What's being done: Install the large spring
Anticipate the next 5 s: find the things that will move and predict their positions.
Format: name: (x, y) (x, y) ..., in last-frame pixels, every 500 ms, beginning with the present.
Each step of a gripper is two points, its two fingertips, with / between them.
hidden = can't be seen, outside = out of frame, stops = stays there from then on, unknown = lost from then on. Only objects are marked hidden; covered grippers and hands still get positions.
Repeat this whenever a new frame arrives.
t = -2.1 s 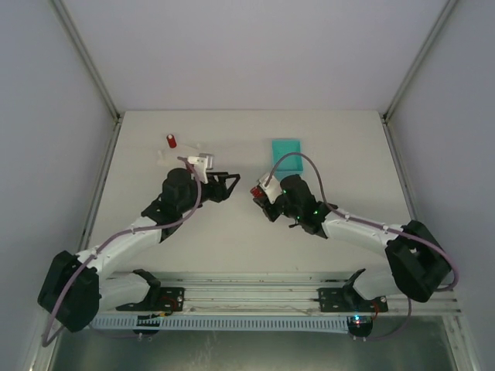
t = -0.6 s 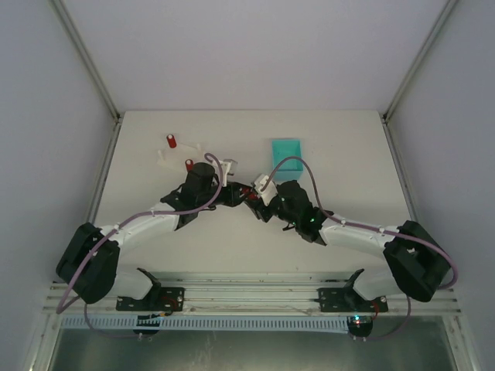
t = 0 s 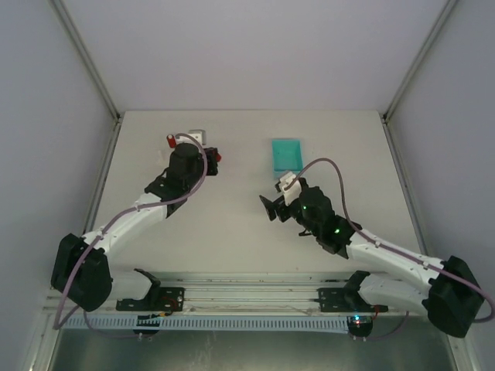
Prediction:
large red spring: (217, 157) hidden hidden hidden hidden (161, 157) (161, 157) (161, 157) (161, 157) (161, 157) hidden
robot's left gripper: (207, 150)/(216, 150) (155, 146)/(163, 143) (150, 146)/(157, 142) (151, 146)/(158, 142) (152, 149)/(162, 145) (145, 144)/(162, 136) (151, 155)/(175, 146) (190, 184)/(210, 182) (187, 189)/(208, 184) (186, 186)/(209, 180) (184, 183)/(208, 177)
robot's right gripper: (260, 197)/(285, 180) (269, 196)/(296, 183) (269, 195)/(296, 183) (269, 196)/(296, 183) (270, 196)/(296, 183) (272, 194)/(299, 182) (283, 183)/(312, 177) (291, 174)/(311, 172) (288, 161)/(305, 160) (290, 157)/(306, 158) (298, 154)/(313, 155)

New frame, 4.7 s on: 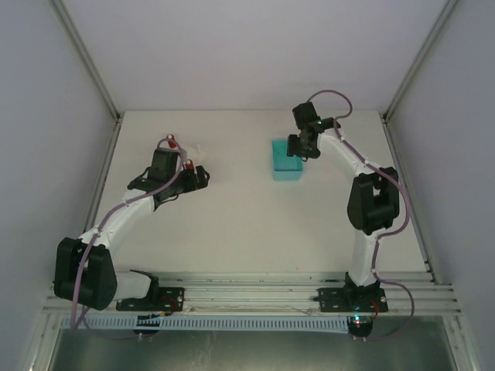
teal plastic bin: (287, 159) (287, 159) (287, 159) (290, 161) (295, 165) stops
robot's left gripper: (185, 183)/(209, 176) (184, 183)/(208, 177) (184, 183)/(209, 177) (189, 182)/(214, 179) (189, 182)/(215, 180) (188, 182)/(215, 181) (194, 176)/(220, 174) (198, 171)/(225, 169) stops
robot's right gripper: (290, 152)/(306, 153) (298, 156)/(312, 157) (299, 156)/(304, 157) (300, 165)/(301, 166) (308, 173)/(309, 174) (301, 172)/(306, 179) (294, 149)/(311, 158) (283, 161)/(297, 163) (278, 166)/(291, 167) (281, 173)/(292, 173) (284, 172)/(291, 172)

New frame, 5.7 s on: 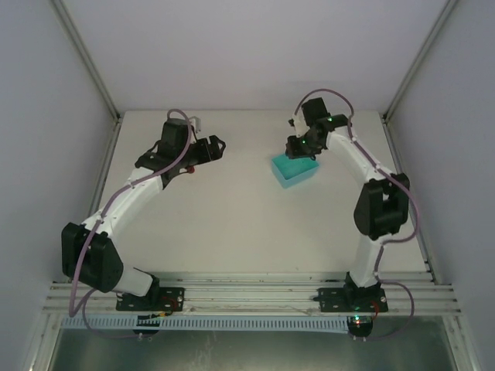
large red spring: hidden (262, 151) (254, 152) (247, 153) (247, 152) (229, 138) hidden hidden hidden hidden (199, 150)
robot's left gripper: (203, 151)/(225, 145) (229, 144)/(243, 139) (242, 152)/(253, 148) (246, 152)/(252, 150) (246, 152)/(252, 150) (221, 134)/(229, 132) (196, 135)/(204, 135) (192, 136)/(200, 135) (194, 140)/(202, 139) (194, 143)/(203, 142) (184, 133)/(204, 130)
robot's right gripper: (286, 155)/(293, 154) (261, 158)/(268, 154) (248, 159)/(255, 153) (245, 160)/(251, 154) (242, 163)/(254, 151) (259, 171)/(283, 157) (278, 168)/(307, 156) (281, 170)/(310, 159) (282, 168)/(312, 157) (283, 168)/(313, 158) (293, 162)/(324, 155)

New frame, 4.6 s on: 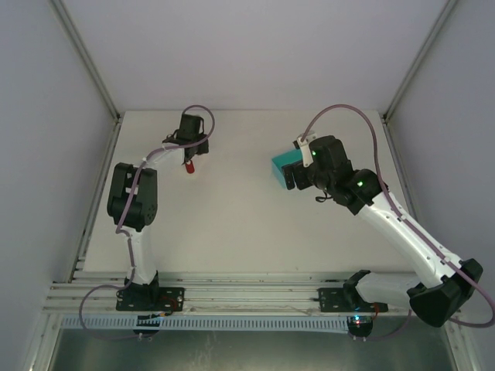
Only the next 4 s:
robot's left gripper: (193, 143)/(203, 142) (181, 130)/(204, 127) (168, 148)/(195, 147) (149, 156)/(175, 153) (155, 151)/(182, 150) (146, 172)/(173, 171) (147, 179)/(174, 177) (146, 175)/(173, 173) (146, 175)/(173, 174)
robot's right gripper: (283, 168)/(313, 158) (299, 160)/(331, 154) (338, 167)/(368, 172) (335, 165)/(361, 171) (333, 158)/(359, 159) (332, 173)/(358, 176) (323, 178)/(348, 179) (331, 174)/(358, 177) (325, 175)/(351, 175)

